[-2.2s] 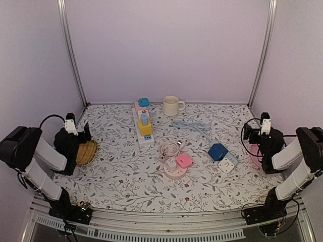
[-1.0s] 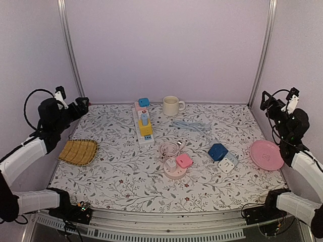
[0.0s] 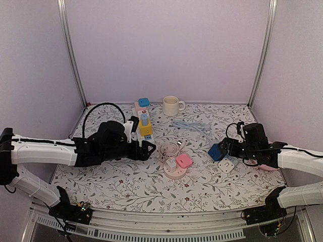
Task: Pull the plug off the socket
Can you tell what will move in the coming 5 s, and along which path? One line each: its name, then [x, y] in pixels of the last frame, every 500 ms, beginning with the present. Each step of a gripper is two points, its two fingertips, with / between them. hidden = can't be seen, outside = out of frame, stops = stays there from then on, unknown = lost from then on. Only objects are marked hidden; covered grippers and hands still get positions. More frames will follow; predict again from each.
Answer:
dark blue cube plug: [218, 152] [208, 154] [200, 155] [200, 155] [199, 155] [199, 153] [200, 148] [202, 142] [200, 141] stops
white square plug: [226, 165] [213, 168] [202, 171] [201, 171] [199, 171] [200, 169] [201, 165] [201, 159] [199, 158] stops
light blue power strip: [224, 153] [216, 157] [209, 161] [208, 161] [207, 160] [207, 158] [208, 153] [209, 147] [207, 145] stops
pink square plug: [184, 161] [184, 161] [183, 161] [181, 163] [179, 164] [176, 166] stops
round pale pink socket: [175, 170] [175, 170] [174, 170] [172, 171] [170, 172] [166, 175] stops
small white charger plug: [171, 165] [171, 165] [171, 165] [167, 167] [164, 168] [160, 170] stops
robot's left gripper: [138, 144]/[155, 148] [158, 150]/[177, 157] [168, 137]/[188, 143] [187, 148]/[203, 148] [178, 155]/[194, 153] [150, 159]/[167, 159] [179, 139]/[195, 134] [191, 147]/[205, 141] [196, 146]/[206, 141] [194, 145]/[203, 140] [195, 144]/[203, 139]
robot's right gripper: [219, 145]/[235, 149] [220, 154]/[234, 160] [205, 157]/[220, 161] [207, 162]/[218, 165] [205, 164]/[213, 166] [205, 164]/[210, 165] [208, 153]/[213, 154] [207, 150]/[212, 151] [207, 148]/[212, 149] stops

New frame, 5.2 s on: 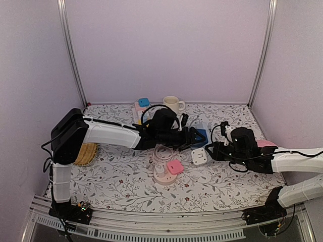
dark blue cube plug: [199, 138] [198, 134] [197, 133] [197, 131] [197, 128] [194, 128] [193, 127] [190, 128] [185, 131] [183, 136] [197, 158]
white square plug: [199, 156] [198, 153] [198, 152] [198, 150] [198, 147] [196, 147] [195, 147] [203, 144] [214, 141] [218, 141] [222, 142]
light blue power strip: [206, 143] [205, 138] [205, 138] [205, 135] [205, 132] [202, 131] [201, 131] [208, 129] [218, 127] [224, 127] [226, 129]
robot's left gripper: [195, 143]/[203, 139] [193, 139]/[202, 134] [193, 138]/[202, 134] [192, 137]/[201, 133] [191, 133]/[201, 129] [189, 135]/[198, 130] [186, 133]/[195, 128] [187, 132]/[196, 127] [181, 137]/[190, 132] [177, 134]/[188, 133] [191, 160]/[202, 163]
robot's right gripper: [208, 146]/[212, 147] [207, 142]/[212, 142] [207, 142]/[212, 142] [207, 140]/[212, 141] [207, 136]/[212, 136] [205, 138]/[209, 138] [202, 136]/[207, 135] [203, 134]/[208, 134] [221, 130]/[226, 130] [225, 128]/[230, 129] [229, 131]/[234, 132]

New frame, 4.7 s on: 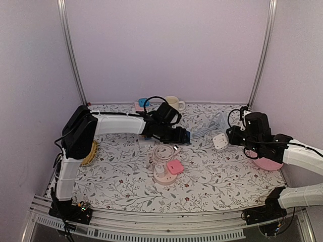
dark blue cube plug: [184, 137] [207, 173] [205, 179] stops
white square plug: [221, 142] [223, 142] [223, 142] [222, 142] [217, 141] [212, 140] [210, 140] [210, 140] [211, 141] [210, 142] [209, 143]
light blue power strip: [226, 128] [227, 129] [227, 129] [226, 129] [222, 128] [214, 126] [211, 124] [212, 125] [213, 126] stops
robot's left gripper: [177, 141]/[188, 141] [198, 172]/[209, 177] [200, 173]/[214, 181] [200, 167]/[214, 175] [190, 147]/[201, 146] [199, 144]/[207, 138] [204, 144]/[208, 140] [204, 144]/[207, 140] [204, 142]/[208, 138] [207, 142]/[210, 138] [207, 142]/[208, 140]
robot's right gripper: [228, 130]/[233, 131] [230, 131]/[235, 132] [230, 131]/[236, 132] [230, 132]/[235, 133] [223, 130]/[228, 131] [218, 128]/[222, 129] [215, 126]/[220, 127] [217, 129]/[221, 130] stops

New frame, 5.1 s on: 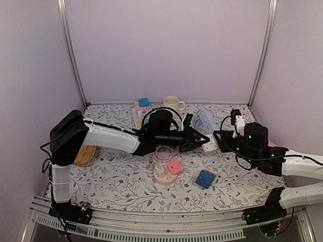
white square plug: [209, 144] [202, 143] [186, 144] [164, 157] [138, 174] [118, 179] hidden hidden hidden hidden hidden
light blue power strip: [211, 128] [222, 128] [226, 144] [225, 163] [225, 168] stops
robot's left gripper: [206, 142]/[208, 140] [201, 143]/[202, 141] [184, 138]/[186, 137] [164, 155]/[166, 155] [135, 170]/[137, 170] [113, 175]/[116, 174] [97, 179]/[112, 172] [116, 168]/[134, 166] [132, 172]/[152, 175] stops
robot's right gripper: [216, 131]/[221, 131] [226, 129]/[232, 129] [228, 144]/[233, 146] [225, 167]/[230, 170] [220, 160]/[234, 167] [206, 152]/[222, 156] [205, 147]/[220, 151] [206, 143]/[221, 148] [193, 147]/[208, 150] [172, 157]/[187, 158] [169, 164]/[179, 166]

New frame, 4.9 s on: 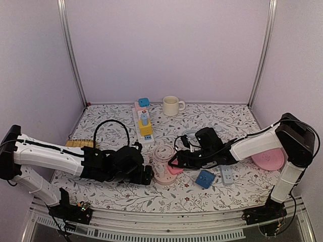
pink square plug: [175, 167] [171, 168] [169, 168] [166, 162] [164, 156] [164, 153] [164, 151] [161, 148] [158, 145] [170, 168] hidden
round pale pink socket: [165, 175] [162, 176] [160, 176] [158, 168] [157, 161] [159, 158] [159, 155] [157, 154] [154, 156] [147, 153] [145, 155]
small white charger plug: [159, 170] [155, 171] [154, 171] [152, 164] [151, 158] [151, 157] [150, 154] [148, 153] [144, 154] [137, 153] [135, 154]
robot's left gripper: [134, 172]/[154, 175] [135, 172]/[155, 175] [134, 167]/[151, 166] [141, 166]/[155, 165] [144, 161]/[153, 159] [146, 159]/[151, 158] [147, 156]/[152, 155] [148, 156]/[152, 156] [141, 156]/[146, 155] [133, 154]/[137, 153] [132, 155]/[136, 154]
robot's right gripper: [169, 164]/[180, 166] [169, 166]/[175, 168] [169, 166]/[171, 166] [167, 157]/[169, 158] [164, 153]/[167, 153] [163, 152]/[166, 152] [163, 149]/[166, 149] [152, 145]/[154, 145] [158, 143]/[159, 143] [172, 171]/[175, 169] [178, 181]/[181, 179]

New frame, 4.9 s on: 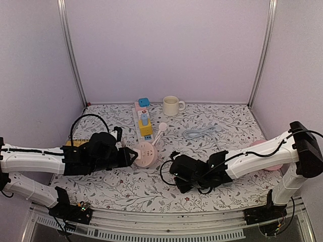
round pale pink socket: [145, 155] [146, 155] [148, 156] [153, 155] [158, 155] [160, 155] [160, 153] [160, 151] stops
small white charger plug: [135, 154] [136, 155] [138, 155] [143, 154] [149, 155] [150, 154] [149, 152] [149, 151] stops
robot's left gripper: [132, 155]/[136, 154] [132, 155]/[137, 155] [133, 156]/[138, 155] [140, 155]/[144, 155] [146, 155]/[150, 156] [147, 155]/[151, 155] [146, 153]/[150, 153] stops
robot's right gripper: [179, 180]/[182, 179] [172, 185]/[181, 179] [160, 180]/[174, 173] [157, 157]/[175, 155] [158, 151]/[169, 151] [159, 150]/[169, 151] [161, 150]/[167, 151] [163, 147]/[168, 148] [165, 147]/[170, 148] [164, 146]/[169, 147] [161, 147]/[167, 148]

